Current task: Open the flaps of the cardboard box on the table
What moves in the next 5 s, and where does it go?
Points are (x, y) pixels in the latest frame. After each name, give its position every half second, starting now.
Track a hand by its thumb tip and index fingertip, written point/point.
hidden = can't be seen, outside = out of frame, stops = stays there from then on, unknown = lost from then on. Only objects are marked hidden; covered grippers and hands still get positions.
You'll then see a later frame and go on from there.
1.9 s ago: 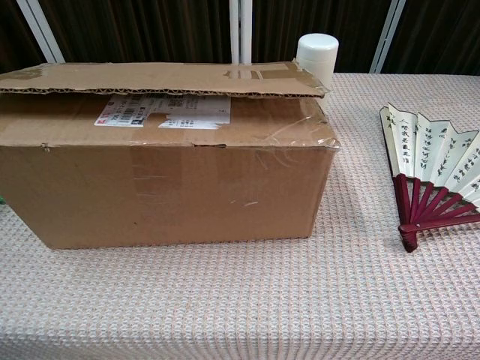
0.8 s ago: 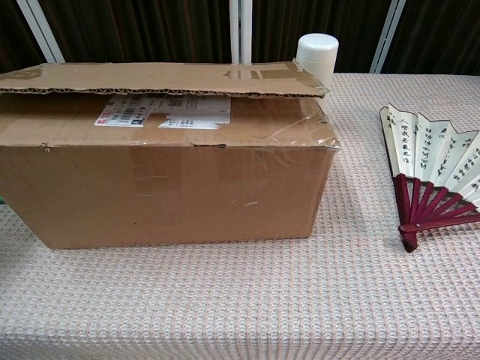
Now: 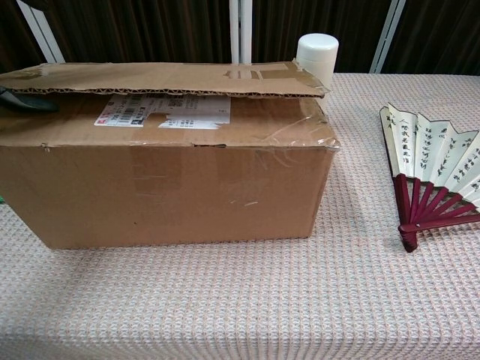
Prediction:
brown cardboard box: (160, 154) (160, 128) (160, 132) (160, 150) (160, 154) (160, 154) (160, 154) (160, 154) (160, 151) (163, 129) (171, 121)
left robot hand: (57, 108)/(47, 6) (83, 14)/(75, 0) outside outside outside outside outside outside outside outside outside
right robot hand: outside outside outside outside (396, 22)/(386, 0) (256, 22)/(237, 1) (199, 33)/(180, 43) (208, 44)/(193, 65) (206, 42)/(181, 61) outside outside

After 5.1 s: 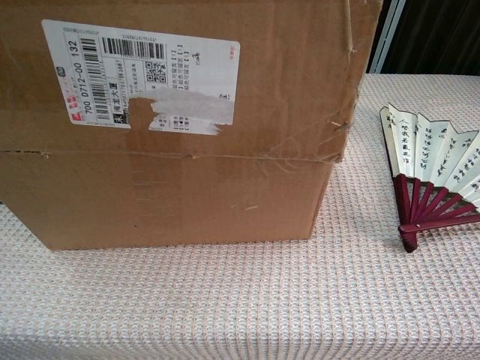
brown cardboard box: (173, 120) (169, 158) (161, 169) (162, 169) (164, 170) (174, 169) (181, 165) (198, 154) (181, 168) stops
right robot hand: outside (253, 35)/(225, 70) (234, 40)/(195, 74) (206, 85)/(168, 117) (194, 111)/(157, 143) (192, 89)/(173, 140) outside outside outside outside outside

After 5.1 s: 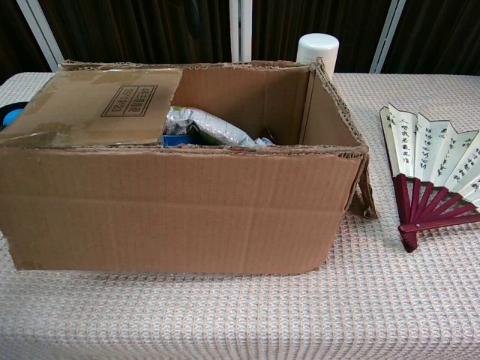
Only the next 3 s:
brown cardboard box: (181, 168) (181, 168) (181, 168) (173, 166) (168, 162) (168, 164) (170, 167)
left robot hand: (161, 0)/(196, 34) (157, 56)/(184, 94) (158, 90)/(181, 119) (126, 48)/(145, 84) outside outside outside

